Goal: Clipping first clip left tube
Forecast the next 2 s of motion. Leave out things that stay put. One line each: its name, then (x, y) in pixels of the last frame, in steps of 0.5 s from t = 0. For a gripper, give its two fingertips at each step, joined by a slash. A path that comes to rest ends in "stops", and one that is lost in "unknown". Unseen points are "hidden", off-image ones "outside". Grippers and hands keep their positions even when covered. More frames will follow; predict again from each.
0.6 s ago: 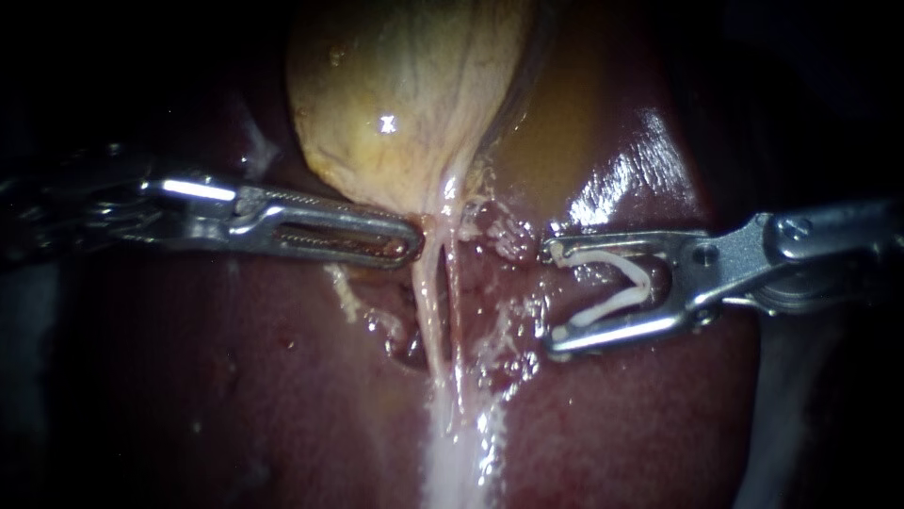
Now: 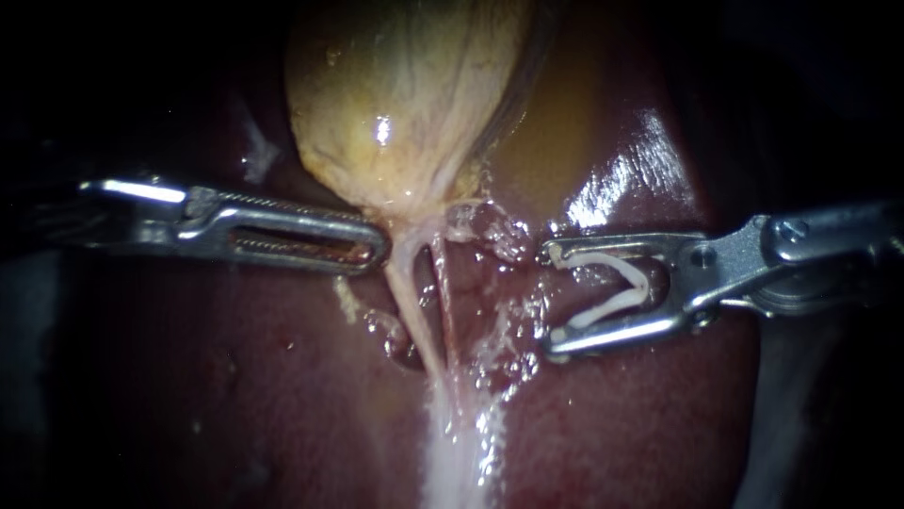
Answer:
white surgical clip: (603, 287) (568, 305) (469, 338) (435, 364) (417, 393)
left gripper: (388, 239)/(384, 253) (381, 252)/(377, 266) (384, 256)/(379, 270) (388, 260)/(383, 274) (390, 260)/(386, 274)
right gripper: (542, 252)/(548, 348) (508, 269)/(513, 368) (420, 302)/(413, 394) (401, 331)/(383, 420) (363, 368)/(363, 444)

